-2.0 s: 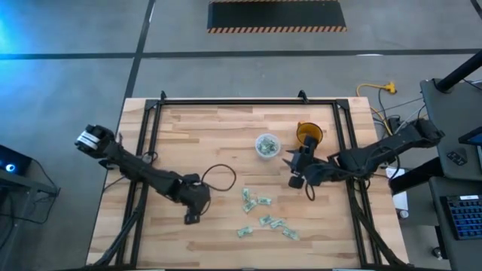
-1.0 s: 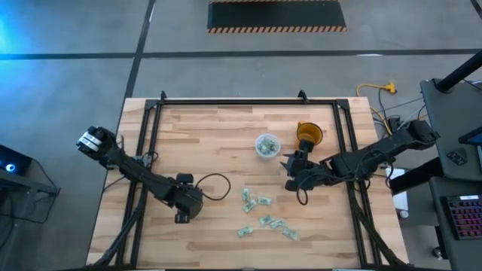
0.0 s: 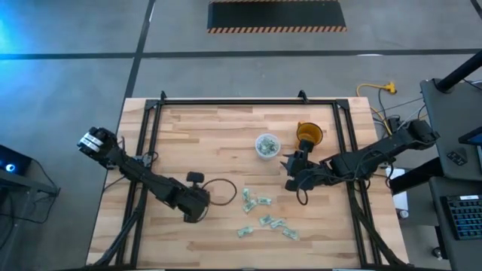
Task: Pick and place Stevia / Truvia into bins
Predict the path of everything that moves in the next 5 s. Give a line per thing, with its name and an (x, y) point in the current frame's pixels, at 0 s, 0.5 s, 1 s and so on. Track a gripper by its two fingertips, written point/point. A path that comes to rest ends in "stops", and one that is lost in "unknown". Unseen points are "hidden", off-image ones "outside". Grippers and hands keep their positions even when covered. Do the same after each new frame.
green sweetener packet: (200, 212) (222, 189) (244, 167) (265, 144) stops
robot's left gripper: (205, 197)/(205, 199) (243, 166)/(243, 168) (255, 136)/(255, 138) (266, 138)/(266, 140) (264, 135)/(266, 142) (255, 144)/(256, 154) (240, 181)/(237, 191) (237, 185)/(234, 195) stops
robot's right gripper: (281, 161)/(283, 156) (281, 161)/(283, 157) (282, 162)/(283, 158) (282, 162)/(283, 158) (282, 162)/(283, 158) (281, 173)/(282, 169) (272, 206)/(270, 202) (266, 207)/(263, 199) (266, 204)/(264, 196) (266, 200)/(266, 198) (268, 180)/(268, 179)

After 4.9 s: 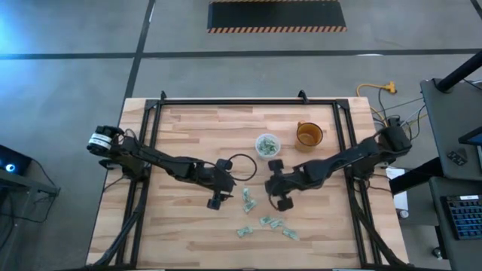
robot's left gripper: (236, 185)/(233, 195) (238, 185)/(235, 195) (238, 184)/(236, 194) (238, 184)/(236, 194) (238, 184)/(236, 194) (244, 188)/(241, 197) (249, 192)/(245, 201) (249, 190)/(246, 199) (252, 187)/(249, 196) (257, 188)/(254, 197) (250, 188)/(247, 197)
robot's right gripper: (267, 188)/(267, 187) (267, 153)/(267, 152) (267, 140)/(267, 139) (267, 143)/(267, 140) (273, 153)/(274, 146) (279, 169)/(280, 162) (282, 178)/(281, 171) stops

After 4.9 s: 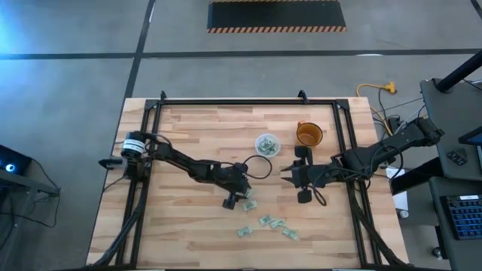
green sweetener packet: (249, 193) (245, 193) (247, 186) (260, 162) (267, 140) (267, 141) (265, 144) (268, 144) stops
robot's left gripper: (251, 188)/(248, 197) (250, 190)/(248, 195) (255, 181)/(255, 182) (270, 158)/(270, 159) (267, 134)/(267, 136) (268, 138)/(268, 139) (264, 140)/(265, 142) (268, 139)/(269, 144) (269, 135)/(270, 145) (253, 173)/(251, 183) (241, 206)/(236, 216)
robot's right gripper: (282, 177)/(281, 172) (282, 177)/(281, 172) (282, 176)/(281, 173) (282, 177)/(282, 172) (283, 176)/(282, 173) (283, 176)/(282, 173) (283, 176)/(282, 172) (283, 176)/(282, 173) (283, 176)/(283, 173) (285, 199)/(284, 196) (283, 219)/(282, 217)

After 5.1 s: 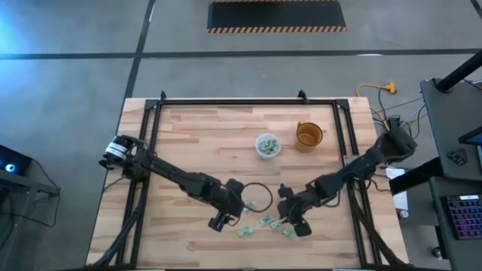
green sweetener packet: (277, 224) hidden hidden hidden hidden (274, 190) (270, 157) (267, 146) hidden hidden hidden
robot's left gripper: (240, 207)/(235, 217) (231, 195)/(228, 205) stops
robot's right gripper: (282, 223)/(281, 220) (278, 230)/(276, 226) (278, 229)/(276, 220) (280, 225)/(279, 221) (282, 219)/(282, 219) (273, 186)/(273, 185) (272, 152)/(272, 151) (268, 147)/(268, 146) (268, 139)/(268, 139) (265, 142)/(265, 142) (265, 145)/(266, 143)

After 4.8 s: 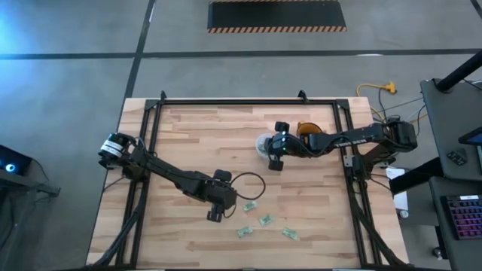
robot's left gripper: (231, 193)/(229, 204) (232, 193)/(230, 204) (235, 193)/(233, 204) (235, 193)/(233, 204) (235, 193)/(233, 204) (236, 193)/(233, 204) (246, 199)/(244, 209) (250, 197)/(248, 208) (250, 198)/(248, 208) (250, 201)/(248, 209) (249, 204)/(249, 206)
robot's right gripper: (265, 145)/(265, 144) (266, 146)/(267, 140) (266, 144)/(267, 139) (265, 147)/(266, 143) (268, 146)/(269, 141) (268, 144)/(271, 136) (279, 147)/(281, 141) (292, 172)/(292, 164) (296, 186)/(295, 178) stops

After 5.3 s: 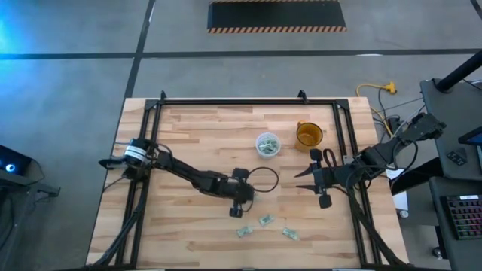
robot's left gripper: (252, 197)/(252, 197) (261, 166)/(261, 166) (267, 145)/(267, 146) (263, 140)/(263, 141) (261, 141)/(261, 142) (263, 140)/(263, 144) (269, 135)/(269, 142) (266, 137)/(266, 143) (270, 135)/(270, 142) (264, 132)/(265, 138) (267, 141)/(266, 147)

